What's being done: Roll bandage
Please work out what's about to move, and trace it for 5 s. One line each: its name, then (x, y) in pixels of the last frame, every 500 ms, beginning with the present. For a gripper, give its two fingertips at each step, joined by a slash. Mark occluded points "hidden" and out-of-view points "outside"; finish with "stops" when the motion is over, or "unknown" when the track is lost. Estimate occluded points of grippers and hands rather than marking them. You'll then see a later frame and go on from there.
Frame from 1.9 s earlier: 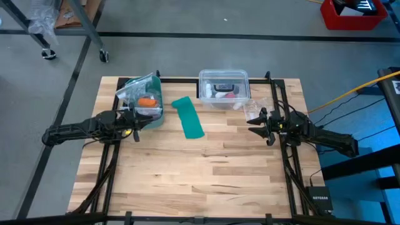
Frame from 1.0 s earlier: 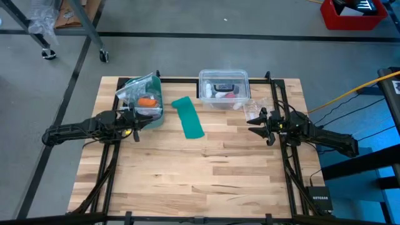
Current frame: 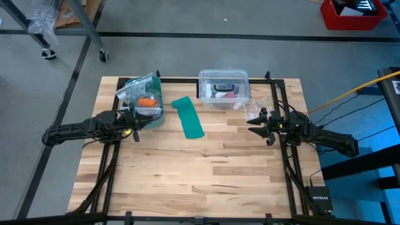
robot's right gripper: (248, 129)/(247, 123) (248, 127)/(247, 122) (248, 123)/(247, 119) (257, 113)/(254, 110) (244, 113)/(243, 110) (211, 114)/(212, 109) (192, 110)/(195, 104) (189, 113)/(192, 109) (186, 114)/(190, 109) (184, 133)/(187, 127) (187, 135)/(191, 129)

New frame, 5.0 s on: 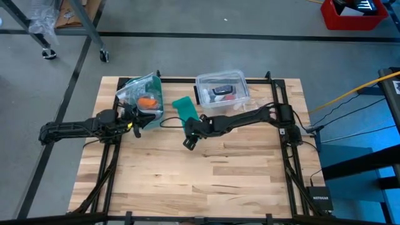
green bandage: (189, 117) (189, 117) (189, 119) (198, 138) (199, 137) (199, 137) (199, 137) (199, 138) (203, 143) (205, 146) (205, 146)
robot's right gripper: (187, 135)/(191, 129) (192, 128)/(195, 125) (199, 142)/(199, 142) (211, 161)/(211, 161) (209, 151)/(209, 151) (202, 138)/(202, 137) (199, 136)/(199, 135) (204, 148)/(204, 147) (213, 159)/(213, 158) (202, 152)/(203, 151) (197, 138)/(197, 137)

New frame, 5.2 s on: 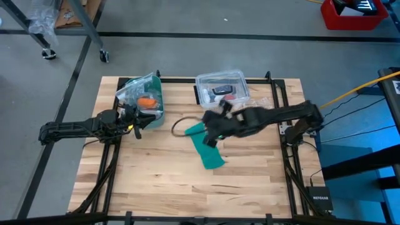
green bandage: (205, 146) (205, 146) (205, 146) (205, 146) (205, 146) (205, 146) (201, 148) (197, 151) (187, 150) (176, 139) (166, 121)
robot's left gripper: (155, 116)/(156, 118) (155, 116)/(156, 118) (155, 116)/(156, 118) (155, 116)/(156, 118) (155, 116)/(156, 118) (155, 116)/(156, 118) (155, 116)/(156, 118) (155, 116)/(156, 118) (155, 116)/(156, 118) (156, 123)/(156, 125) (156, 128)/(156, 129)
robot's right gripper: (205, 121)/(206, 120) (232, 118)/(233, 118) (222, 128)/(223, 128) (211, 129)/(214, 126) (201, 128)/(205, 125) (201, 126)/(205, 124) (193, 132)/(197, 129) (188, 139)/(188, 139) (180, 139)/(181, 138) (178, 131)/(178, 131) (181, 117)/(181, 117)

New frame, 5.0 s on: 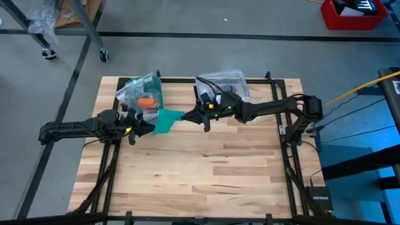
green bandage: (166, 121) (169, 119) (173, 106) (172, 106) (172, 108) (170, 109) (170, 108) (171, 105) (172, 105) (172, 107) (173, 125)
robot's left gripper: (156, 128)/(156, 129) (157, 120)/(156, 125) (160, 125)/(158, 131) (162, 124)/(162, 131) (160, 125)/(159, 132) (162, 122)/(162, 129) (162, 122)/(162, 129) (163, 121)/(164, 128) (164, 124)/(164, 130) (165, 123)/(165, 126) (164, 121)/(164, 121)
robot's right gripper: (181, 117)/(181, 117) (184, 111)/(184, 111) (187, 102)/(187, 102) (187, 102)/(187, 102) (187, 102)/(187, 102) (187, 103)/(187, 102) (187, 102)/(187, 102) (187, 100)/(187, 100) (187, 100)/(187, 100) (187, 102)/(187, 102) (189, 129)/(189, 129)

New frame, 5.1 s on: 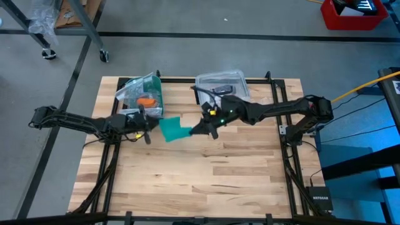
green bandage: (173, 129) (173, 130) (174, 130) (174, 131) (175, 132) (172, 126) (173, 125) (177, 130) (180, 132) stops
robot's left gripper: (164, 120)/(164, 120) (160, 109)/(160, 109) (162, 118)/(162, 118) (165, 140)/(165, 140) (170, 146)/(169, 148) (170, 152)/(167, 158) (169, 152)/(167, 159) (170, 149)/(168, 156) (172, 142)/(171, 150) stops
robot's right gripper: (189, 133)/(189, 133) (189, 147)/(189, 147) (187, 144)/(187, 143) (187, 127)/(187, 127) (185, 123)/(185, 123) (182, 120)/(182, 120) (182, 126)/(182, 126) (188, 126)/(188, 126) (190, 129)/(190, 129) (190, 132)/(190, 132) (190, 133)/(190, 132)

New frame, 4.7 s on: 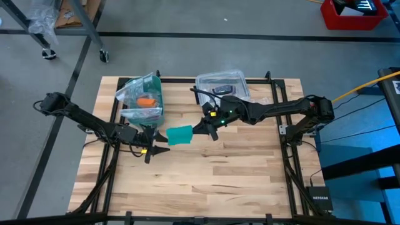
green bandage: (180, 135) (180, 136) (179, 134) (179, 136) (179, 137) (179, 137) (178, 136) (177, 134) (177, 131) (177, 143) (187, 156)
robot's left gripper: (172, 142)/(170, 150) (172, 142)/(171, 149) (172, 140)/(172, 145) (172, 136)/(172, 137) (171, 128)/(171, 129) (171, 132)/(171, 132) (173, 146)/(173, 146) (172, 149)/(172, 151) (171, 151)/(169, 158) stops
robot's right gripper: (190, 132)/(190, 132) (190, 132)/(190, 132) (189, 131)/(189, 130) (190, 136)/(190, 135) (193, 149)/(193, 149) (190, 147)/(190, 147) (187, 139)/(187, 139) (187, 137)/(187, 137) (187, 133)/(187, 133) (187, 142)/(187, 142) (197, 154)/(197, 154)

